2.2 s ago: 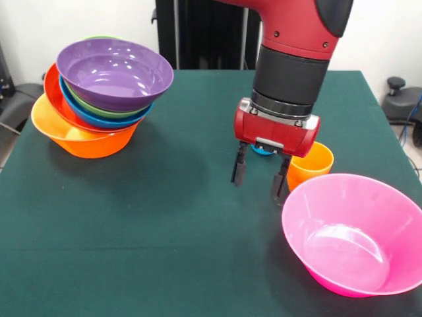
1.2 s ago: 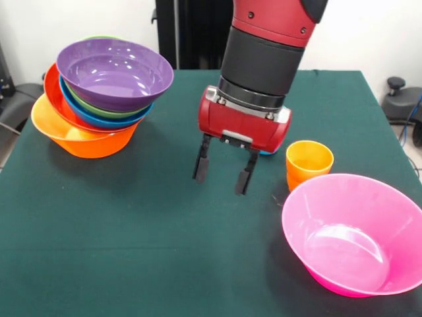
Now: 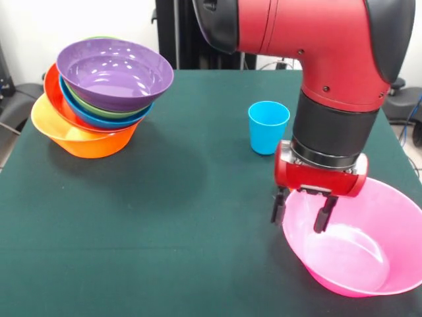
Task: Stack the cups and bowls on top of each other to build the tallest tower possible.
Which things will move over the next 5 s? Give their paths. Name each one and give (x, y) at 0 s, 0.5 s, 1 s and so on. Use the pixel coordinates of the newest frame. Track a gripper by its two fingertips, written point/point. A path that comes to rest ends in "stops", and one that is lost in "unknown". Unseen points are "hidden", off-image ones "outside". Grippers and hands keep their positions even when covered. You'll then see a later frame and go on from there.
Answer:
large pink bowl: (356, 235) (356, 235) (356, 235) (356, 235) (356, 235) (356, 235) (354, 234) (358, 237) (375, 247) (385, 250) (370, 234)
gripper: (313, 233)/(281, 227) (312, 230)/(282, 225) (293, 228)/(264, 223) (308, 231)/(278, 227) (314, 235)/(285, 231) (304, 234)/(275, 231) (304, 242)/(276, 240) (310, 253)/(282, 251) (315, 254)/(309, 254) (318, 252)/(317, 252) (315, 241)/(315, 241)

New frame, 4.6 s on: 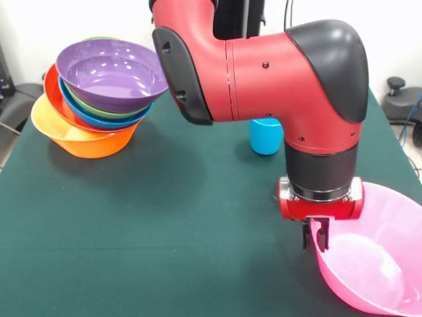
large pink bowl: (385, 250) (367, 230) (340, 196) (332, 152) (313, 118) (250, 102) (208, 86) (211, 59) (210, 44) (180, 48) (140, 59)
gripper: (318, 251)/(317, 251) (307, 237)/(307, 237) (267, 207)/(267, 207) (254, 170)/(254, 170) (253, 135)/(253, 135) (188, 119)/(188, 119) (142, 110)/(142, 110) (151, 76)/(151, 76) (162, 53)/(162, 53) (117, 64)/(117, 64) (81, 77)/(81, 77)

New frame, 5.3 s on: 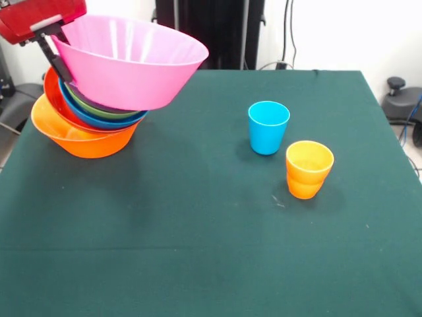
large pink bowl: (129, 61) (135, 59) (131, 52) (125, 47) (124, 50) (123, 52) (123, 54) (124, 56) (119, 59) (109, 64) (110, 65)
purple bowl: (115, 75) (115, 75) (115, 75) (115, 75) (115, 75) (115, 75) (115, 75) (115, 76) (113, 79) (106, 86) (106, 87)
green bowl: (110, 78) (110, 78) (110, 78) (110, 78) (110, 78) (110, 78) (110, 79) (111, 80) (108, 83) (103, 88) (103, 90)
blue bowl: (106, 95) (106, 95) (106, 95) (106, 95) (106, 95) (106, 95) (106, 95) (105, 96) (104, 98) (98, 101) (97, 102)
red bowl: (96, 94) (96, 94) (96, 94) (96, 94) (96, 94) (96, 94) (96, 94) (96, 95) (95, 96) (90, 100) (90, 101)
gripper: (80, 77)/(80, 77) (84, 75)/(84, 75) (80, 65)/(80, 65) (78, 64)/(78, 64) (77, 66)/(77, 66) (74, 69)/(74, 69) (78, 72)/(78, 72) (79, 75)/(79, 75) (75, 75)/(75, 75) (83, 66)/(57, 78) (84, 63)/(58, 75)

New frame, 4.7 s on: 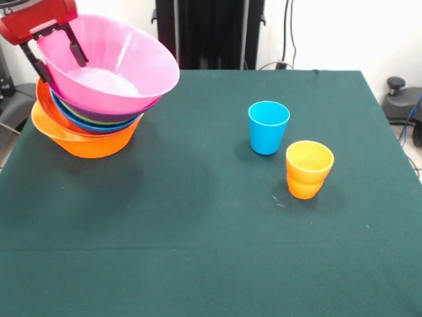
large pink bowl: (108, 64) (112, 66) (119, 69) (119, 120) (114, 180) (90, 265) (87, 295) stops
purple bowl: (105, 87) (106, 88) (110, 89) (113, 126) (115, 166) (113, 209) (117, 211) (130, 212) (149, 209) (159, 206) (160, 206)
green bowl: (102, 89) (103, 90) (106, 92) hidden hidden (114, 203) (118, 205) (129, 207) (148, 205) (158, 203) (159, 203)
blue bowl: (97, 102) (98, 102) (100, 100) hidden hidden (106, 163) (105, 163) (100, 165) (95, 166) (91, 166) (90, 166)
red bowl: (90, 101) (90, 100) (91, 98) hidden hidden (106, 146) (104, 146) (100, 147) (96, 148) (93, 149) (92, 149)
large orange bowl: (88, 119) (88, 119) (88, 119) (97, 114) (105, 111) (111, 113) (110, 113) (107, 113) (103, 113) stops
gripper: (83, 66)/(57, 78) (85, 63)/(59, 75) (90, 61)/(65, 74) (93, 60)/(67, 72) (94, 58)/(69, 71) (94, 58)/(69, 71) (101, 62)/(75, 76) (122, 94)/(97, 108) (148, 135)/(122, 150) (149, 139)/(124, 154) (120, 115)/(93, 128)

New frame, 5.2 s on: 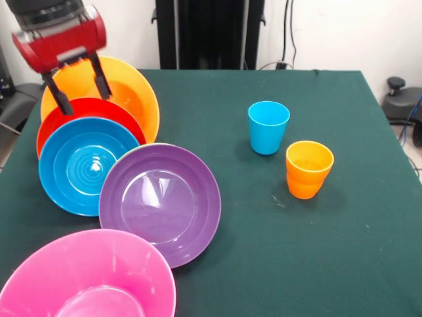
purple bowl: (160, 206) (160, 206) (160, 206) (160, 206) (160, 206) (160, 206) (160, 206) (160, 207) (160, 207) (166, 208) (179, 203)
green bowl: (159, 203) (159, 203) (159, 203) (159, 203) (159, 203) (159, 203) (159, 203) (159, 204) (158, 205) (164, 205) (177, 200)
blue bowl: (90, 166) (90, 166) (90, 166) (90, 166) (90, 166) (90, 166) (92, 167) (96, 168) (102, 170) (117, 173) (125, 156)
red bowl: (92, 149) (92, 149) (92, 149) (92, 149) (92, 149) (92, 149) (95, 149) (98, 150) (104, 151) (123, 151) (125, 141)
large orange bowl: (100, 113) (100, 113) (100, 113) (100, 113) (100, 113) (100, 113) (100, 112) (98, 111) (97, 109) (94, 106) (88, 106)
gripper: (106, 98)/(78, 110) (99, 63)/(73, 74) (134, 54)/(113, 65) (152, 69)/(133, 80) (166, 79)/(148, 92) (164, 81)/(147, 94) (155, 78)/(138, 91) (147, 71)/(130, 84) (145, 72)/(128, 84) (154, 97)/(138, 108) (142, 103)/(135, 107)

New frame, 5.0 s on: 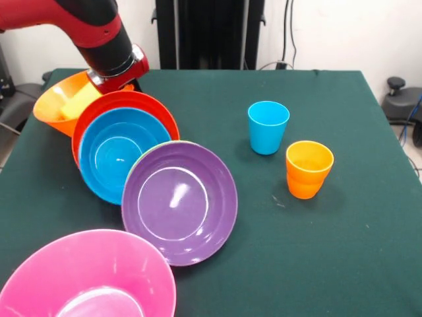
purple bowl: (179, 203) (181, 202) (181, 201) (198, 219) (199, 219) (200, 218) (202, 215) stops
green bowl: (177, 200) (177, 199) (177, 197) (193, 214) (194, 214) (195, 213) (197, 210) stops
blue bowl: (125, 156) (129, 155) (134, 157) (154, 160) (156, 161) (151, 162) (148, 162) (146, 162) stops
red bowl: (125, 141) (123, 142) (126, 145) (148, 153) (150, 154) (144, 156) (140, 157) (138, 157) stops
large orange bowl: (88, 106) (82, 108) (86, 110) (100, 114) (102, 112) (107, 104) (107, 103) (108, 104) (110, 108) stops
yellow cup: (84, 104) (80, 105) (84, 108) (95, 113) (100, 113) (106, 119) (108, 122) (109, 121) (109, 117) (109, 121) (109, 121)
gripper: (142, 103)/(136, 108) (136, 105)/(129, 108) (137, 112)/(132, 114) (153, 131)/(148, 132) (153, 134)/(149, 133) (163, 144)/(142, 142) (161, 144)/(140, 141) (161, 144)/(141, 141) (169, 130)/(148, 128) (169, 103)/(148, 102) (186, 107)/(164, 107)

